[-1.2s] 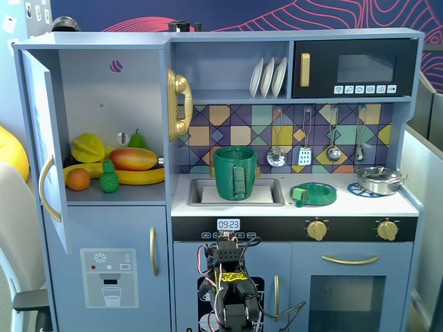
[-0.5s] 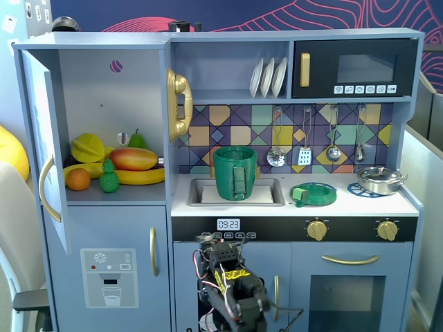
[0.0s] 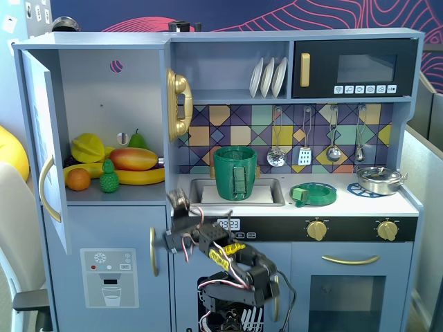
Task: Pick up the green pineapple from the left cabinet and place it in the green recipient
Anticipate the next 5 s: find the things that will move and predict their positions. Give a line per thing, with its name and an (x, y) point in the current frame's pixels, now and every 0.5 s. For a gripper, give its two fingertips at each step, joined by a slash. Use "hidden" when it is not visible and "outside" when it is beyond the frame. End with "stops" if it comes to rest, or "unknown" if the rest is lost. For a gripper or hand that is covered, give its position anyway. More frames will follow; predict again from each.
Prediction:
green toy pineapple: (109, 177) (109, 177) (109, 177) (109, 177) (109, 177) (109, 177) (109, 177) (109, 177) (112, 176) (120, 172) (170, 154)
gripper: (167, 234)/(160, 237) (151, 190)/(140, 195) (143, 179)/(128, 185) (136, 170)/(114, 176) (130, 169)/(105, 176) (125, 168)/(100, 174) (120, 166)/(96, 173) (113, 165)/(95, 171) (114, 163)/(108, 166) (118, 158)/(112, 162) (173, 140)/(167, 144)

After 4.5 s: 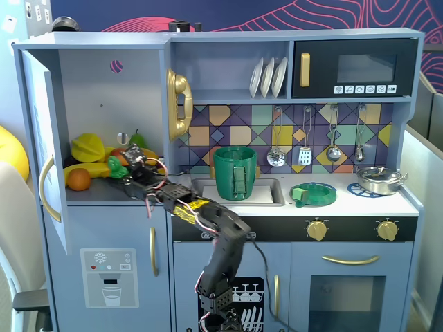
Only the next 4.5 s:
green toy pineapple: (120, 172) (170, 154) (220, 137) (244, 130) (239, 132) (232, 134) hidden hidden hidden hidden
gripper: (118, 158)/(112, 162) (173, 140)/(167, 144) (235, 121)/(228, 122) (257, 118)/(251, 118) (242, 117)/(236, 117) (236, 118)/(219, 118) (235, 116)/(217, 115) (230, 147)/(211, 147) (233, 236)/(214, 236) (234, 281)/(217, 280)

